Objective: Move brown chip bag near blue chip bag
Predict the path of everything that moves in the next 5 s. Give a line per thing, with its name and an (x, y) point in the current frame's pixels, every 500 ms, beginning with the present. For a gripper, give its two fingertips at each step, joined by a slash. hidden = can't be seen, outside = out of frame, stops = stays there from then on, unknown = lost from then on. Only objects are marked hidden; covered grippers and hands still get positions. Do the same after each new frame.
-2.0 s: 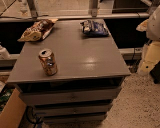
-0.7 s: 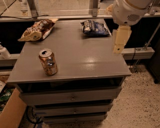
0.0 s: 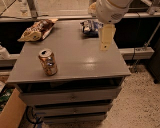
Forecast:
robot gripper: (88, 10)/(104, 50) (83, 8)/(97, 47) (74, 6)/(87, 44) (63, 5)/(76, 40) (50, 6)/(64, 39) (39, 9)/(56, 40) (32, 12)/(49, 41) (27, 15)/(44, 44) (28, 20)/(40, 42) (31, 26)/(38, 39) (34, 29)/(38, 37)

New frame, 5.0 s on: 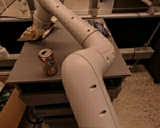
brown chip bag: (38, 30) (40, 29) (46, 25) (54, 22) (62, 21) (66, 22) (71, 23) (73, 24) (73, 26) (74, 28) (74, 30)
robot gripper: (34, 29)/(38, 37) (37, 26)/(40, 33) (44, 20)/(47, 26) (51, 15)/(54, 21) (60, 14)/(62, 19) (65, 15)/(68, 20) (71, 16)/(74, 21) (73, 17)/(76, 22) (74, 19)/(78, 24) (74, 18)/(80, 28) (74, 12)/(86, 33)

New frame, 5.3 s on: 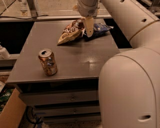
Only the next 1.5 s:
robot gripper: (74, 8)/(90, 37) (89, 10)/(100, 40) (104, 11)/(111, 43) (114, 12)/(118, 45)

